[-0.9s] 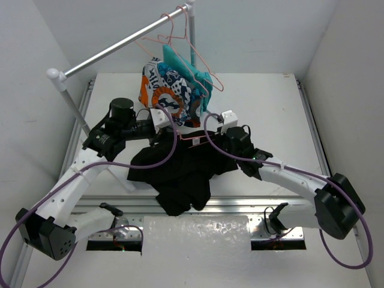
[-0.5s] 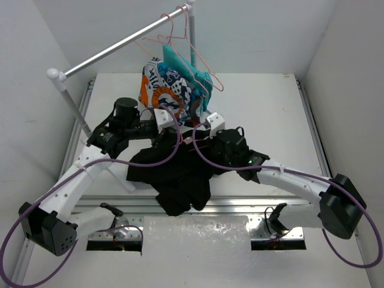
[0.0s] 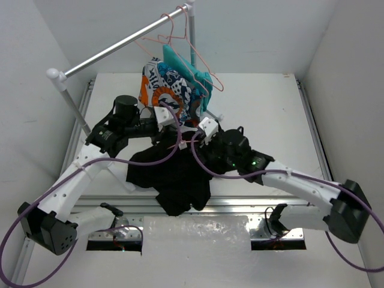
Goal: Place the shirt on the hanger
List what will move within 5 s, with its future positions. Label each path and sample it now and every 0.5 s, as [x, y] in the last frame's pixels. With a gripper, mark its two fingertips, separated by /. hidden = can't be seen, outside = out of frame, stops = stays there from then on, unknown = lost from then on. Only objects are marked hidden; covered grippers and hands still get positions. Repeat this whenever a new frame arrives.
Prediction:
black shirt: [181, 168] [183, 166] [183, 161] [181, 162] [181, 163] [181, 164] [180, 163] [179, 164] [178, 163] [177, 158] [176, 147]
pink wire hanger: [184, 146] [184, 142] [182, 129] [181, 130] [181, 132] [181, 133] [179, 132] [174, 135] [174, 133] [172, 125] [168, 100]
robot's left gripper: [178, 133]/[178, 133] [176, 131]/[176, 131] [174, 118]/[174, 118] [174, 121]/[174, 121] [174, 120]/[174, 120] [174, 123]/[174, 123] [174, 125]/[174, 125] [174, 125]/[174, 125] [170, 113]/[172, 119] [147, 91]/[165, 113] [123, 118]/[142, 140]
robot's right gripper: [190, 149]/[204, 134] [215, 135]/[226, 120] [207, 133]/[214, 112] [192, 139]/[192, 134] [195, 152]/[196, 130] [210, 137]/[212, 124] [199, 138]/[199, 135] [194, 141]/[194, 138] [191, 143]/[191, 143] [187, 141]/[187, 141] [181, 114]/[181, 114]

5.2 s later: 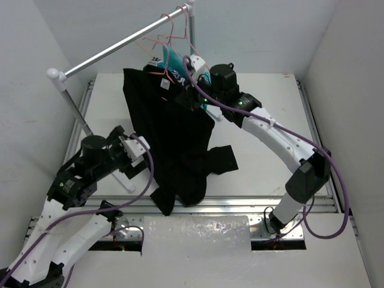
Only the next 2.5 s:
black shirt: [173, 137] [165, 124] [160, 118] stops
pink wire hanger: [164, 80] [158, 62] [154, 54] [154, 60] stops
robot's left gripper: [129, 139]/[144, 160] [137, 158]/[148, 178] [138, 157]/[150, 177] [139, 157]/[150, 177] [142, 159]/[153, 179] [136, 156]/[149, 172]
robot's right gripper: [176, 98]/[176, 98] [163, 73]/[163, 72] [159, 72]/[159, 72] [164, 86]/[170, 83] [184, 117]/[198, 99] [237, 153]/[255, 155]

